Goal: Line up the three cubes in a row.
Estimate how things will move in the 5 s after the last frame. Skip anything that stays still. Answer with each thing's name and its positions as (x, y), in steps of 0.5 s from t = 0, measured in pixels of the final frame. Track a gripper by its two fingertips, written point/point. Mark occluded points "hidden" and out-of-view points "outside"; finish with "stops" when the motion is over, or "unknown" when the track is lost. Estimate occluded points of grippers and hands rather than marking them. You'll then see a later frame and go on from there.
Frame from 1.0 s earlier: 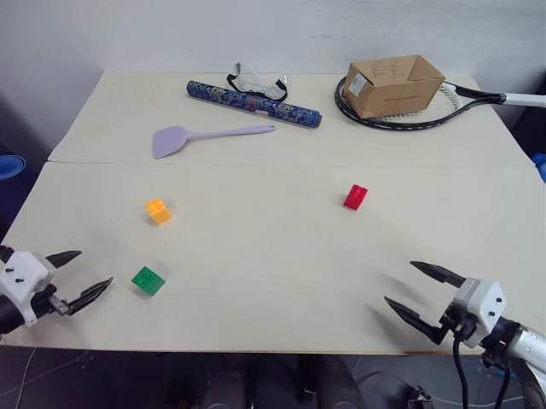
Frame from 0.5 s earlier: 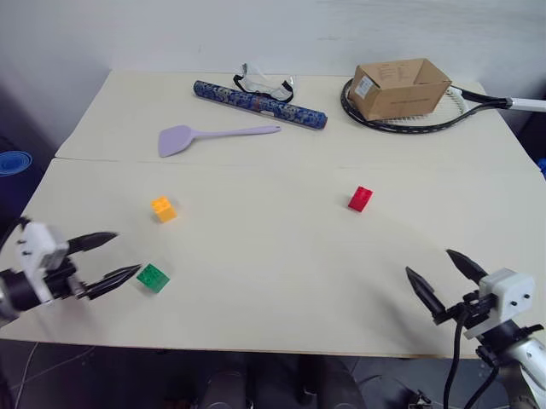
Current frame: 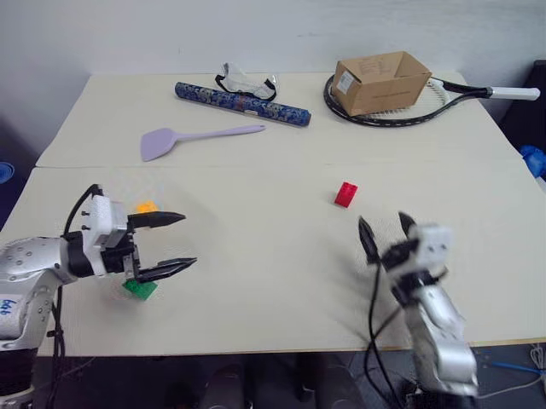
red toy cube: (346, 194) (343, 194) (337, 193) (315, 242) (306, 253) stops
green toy cube: (140, 285) (138, 286) (135, 289) (140, 286) (141, 285) (142, 284) (143, 284) (143, 275) (183, 266) (249, 254) (260, 252)
left gripper: (186, 217)/(197, 259) (196, 220)/(208, 262) (199, 224)/(210, 267) (198, 234)/(208, 277) (166, 249)/(179, 288) (108, 268)/(127, 301) (81, 276)/(105, 305) (127, 273)/(143, 285) (178, 261)/(188, 274) (247, 245)/(248, 263) (248, 235)/(247, 264)
right gripper: (399, 212)/(360, 216) (370, 190)/(339, 192) (346, 190)/(326, 189) (308, 230)/(306, 248) (308, 241)/(310, 268) (328, 243)/(330, 282) (342, 246)/(343, 296) (331, 239)/(330, 292) (342, 245)/(338, 297) (363, 255)/(353, 304) (367, 256)/(356, 304)

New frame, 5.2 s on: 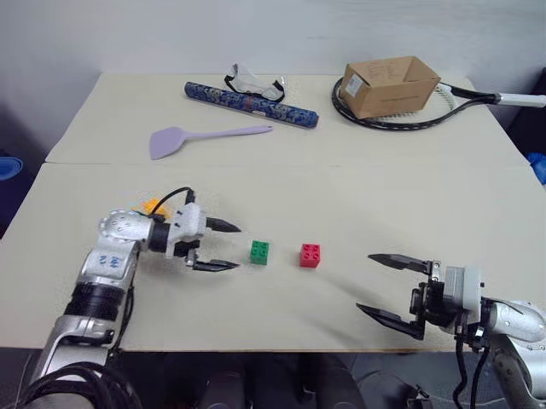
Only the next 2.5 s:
yellow toy cube: (155, 211) (155, 213) (158, 212) (154, 214) (154, 217) (206, 233)
left gripper: (241, 231)/(241, 266) (194, 213)/(204, 244) (158, 189)/(178, 213) (159, 192)/(175, 212) (169, 206)/(176, 219) (226, 227)/(224, 243)
right gripper: (368, 256)/(356, 303) (362, 238)/(348, 284) (359, 221)/(340, 265) (362, 220)/(340, 261) (369, 219)/(345, 261) (368, 230)/(347, 272)

